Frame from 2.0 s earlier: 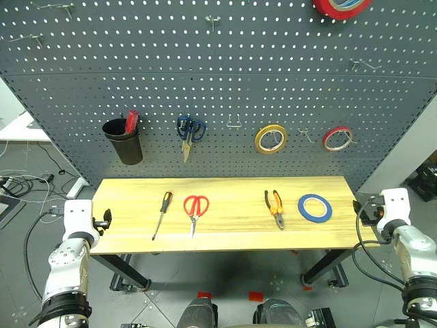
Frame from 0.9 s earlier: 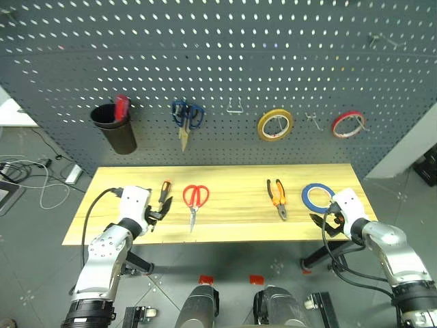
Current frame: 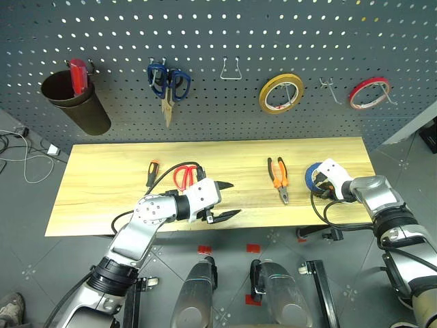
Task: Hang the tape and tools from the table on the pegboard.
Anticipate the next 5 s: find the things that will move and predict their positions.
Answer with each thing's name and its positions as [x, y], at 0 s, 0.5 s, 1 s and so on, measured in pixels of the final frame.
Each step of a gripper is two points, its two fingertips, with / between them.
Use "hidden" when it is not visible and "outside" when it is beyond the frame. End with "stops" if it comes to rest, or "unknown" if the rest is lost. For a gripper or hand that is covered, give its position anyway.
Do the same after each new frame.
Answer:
blue tape roll: [322, 179] [365, 163] [337, 101] [313, 93] [318, 98] [320, 94] [318, 93] [320, 94] [319, 93] [317, 93] [323, 92]
orange-handled pliers: [279, 179] [277, 176] [274, 176] [274, 176] [274, 176] [274, 176] [275, 175] [270, 159] [240, 86] [210, 12] [219, 36]
left gripper: [234, 185]/[242, 210] [253, 169]/[263, 195] [249, 147]/[263, 169] [220, 165]/[231, 187] [209, 186]/[216, 209] [206, 195]/[211, 219] [207, 195]/[212, 219] [186, 173]/[201, 193] [181, 150]/[198, 168] [175, 126]/[196, 143] [176, 136]/[196, 153]
right gripper: [320, 184]/[314, 190] [349, 175]/[341, 178] [320, 114]/[310, 120] [309, 151]/[285, 163] [291, 166]/[267, 172] [283, 170]/[262, 172] [277, 177]/[270, 178] [273, 163]/[266, 165] [242, 88]/[233, 90] [212, 14]/[200, 15] [223, 51]/[210, 54]

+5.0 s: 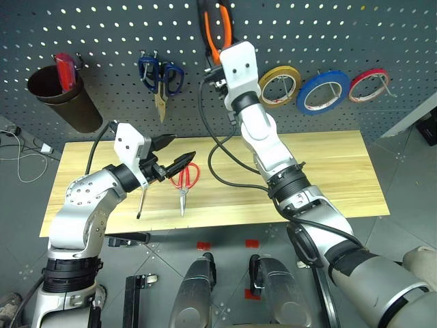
orange-handled pliers: [218, 36] [231, 46] [229, 53] [231, 53] [233, 54] [236, 55] [232, 55] [229, 55] [226, 51] [220, 45] [224, 48]
red-handled scissors: [184, 183] [184, 183] [185, 181] [181, 178] [177, 175] [166, 137] [158, 96] [161, 90] [161, 85] [152, 83] [155, 84]
orange and black screwdriver: [145, 182] [145, 182] [148, 180] [149, 179] [150, 179] [151, 178] [148, 180] [146, 181] [145, 180] [140, 181] [128, 184]
left gripper: [176, 135]/[196, 152] [173, 161]/[197, 173] [164, 196]/[186, 198] [166, 191]/[181, 193] [167, 187]/[176, 189] [155, 150]/[166, 154] [147, 109]/[157, 113] [154, 131]/[186, 146] [114, 172]/[144, 176] [127, 169]/[154, 171] [124, 177]/[132, 178]
right gripper: [221, 49]/[210, 52] [241, 86]/[212, 92] [240, 159]/[218, 178] [244, 157]/[221, 179] [248, 155]/[225, 179] [249, 150]/[225, 175] [248, 138]/[223, 162] [240, 130]/[213, 156] [205, 155]/[181, 183] [194, 169]/[174, 203] [202, 163]/[184, 195]

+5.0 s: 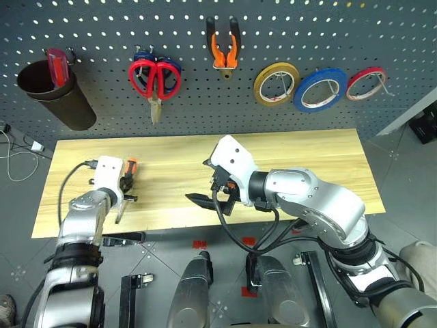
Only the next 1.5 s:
blue tape roll: [320, 90] [324, 105] [319, 107] [316, 106]
orange-handled pliers: [225, 48] [240, 64] [236, 68] [233, 68]
red-handled scissors: [155, 84] [175, 94] [173, 98] [171, 98]
orange and black screwdriver: [127, 184] [83, 137] [29, 17] [46, 36]
left gripper: [124, 178]/[130, 179] [79, 132]/[87, 133] [22, 5]/[32, 8] [41, 29]/[53, 30]
right gripper: [203, 163]/[185, 195] [208, 152]/[190, 189] [207, 126]/[184, 158] [202, 120]/[177, 151]

